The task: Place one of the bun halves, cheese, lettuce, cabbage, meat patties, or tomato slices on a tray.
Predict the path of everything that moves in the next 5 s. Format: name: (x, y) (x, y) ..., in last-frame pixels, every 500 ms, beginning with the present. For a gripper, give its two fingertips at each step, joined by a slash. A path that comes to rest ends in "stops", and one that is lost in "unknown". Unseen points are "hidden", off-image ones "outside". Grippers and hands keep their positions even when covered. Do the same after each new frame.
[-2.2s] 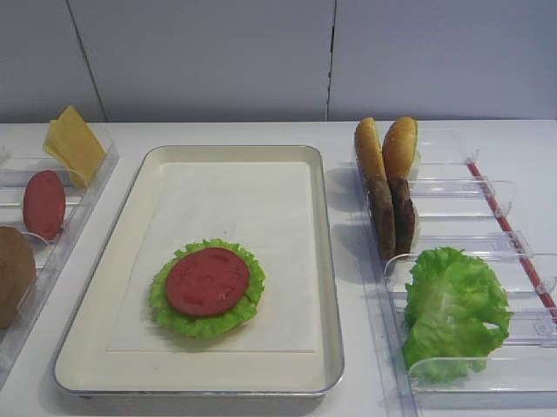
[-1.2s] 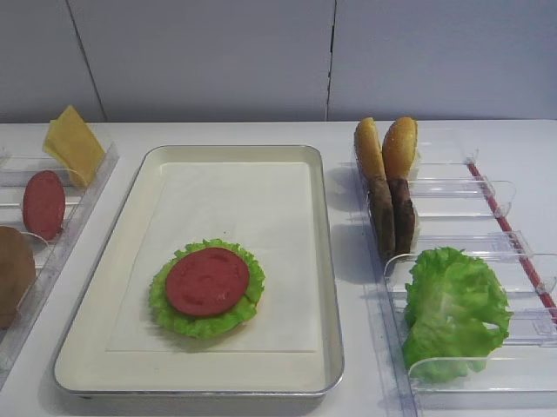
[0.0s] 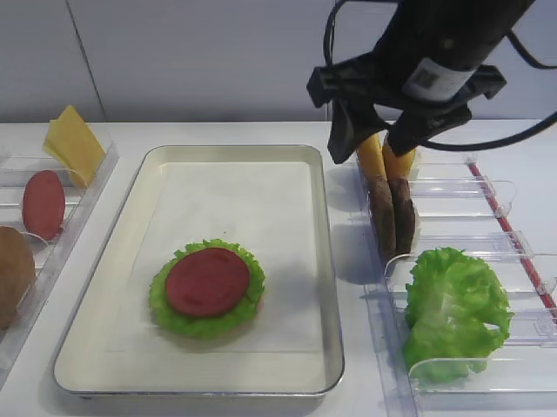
brown meat patty: (382, 218) (382, 218) (382, 218) (382, 218) (381, 206) (380, 191) (376, 170) (366, 141) (329, 183) (248, 246) (194, 238)
robot's right gripper: (334, 155)/(382, 151) (337, 180)/(386, 179) (340, 187)/(384, 186) (343, 199)/(383, 198) (364, 196)/(381, 194) (366, 191)/(382, 190) (367, 142)/(384, 141) (349, 104)/(367, 105) (313, 156)/(333, 158) (252, 206)/(269, 210) (182, 199)/(197, 207)

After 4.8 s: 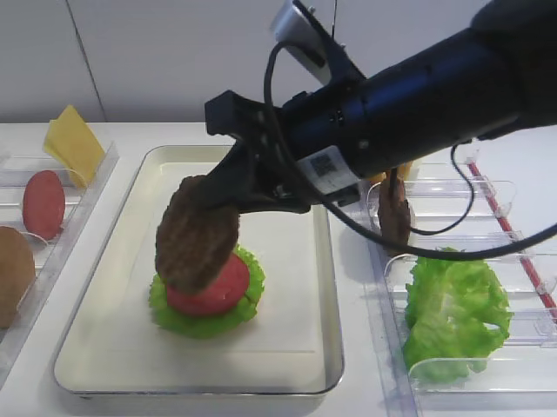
brown meat patty: (197, 235) (191, 243) (185, 251) (184, 258) (197, 258) (196, 260) (199, 272) (205, 280) stops
robot's right gripper: (202, 196)/(217, 203) (182, 218)/(195, 225) (195, 200)/(204, 211) (199, 224)/(208, 234) (218, 223)/(226, 233) (212, 230)/(220, 241) (213, 235)/(221, 245) (207, 229)/(228, 257) (208, 231)/(234, 253) (227, 234)/(258, 247) (259, 166)/(293, 170)

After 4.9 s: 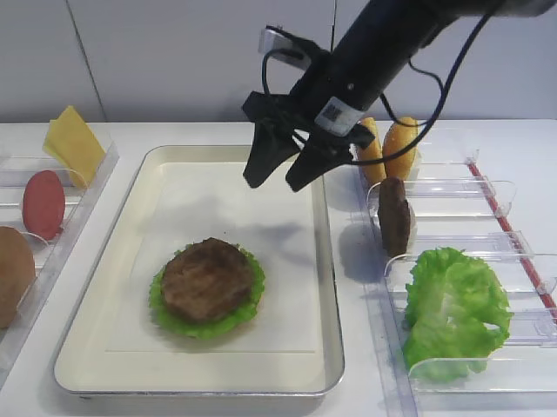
robot's right gripper: (251, 180)/(285, 186) (331, 112)/(366, 106) (408, 25)/(449, 15) (545, 155)/outside outside outside outside outside outside outside outside

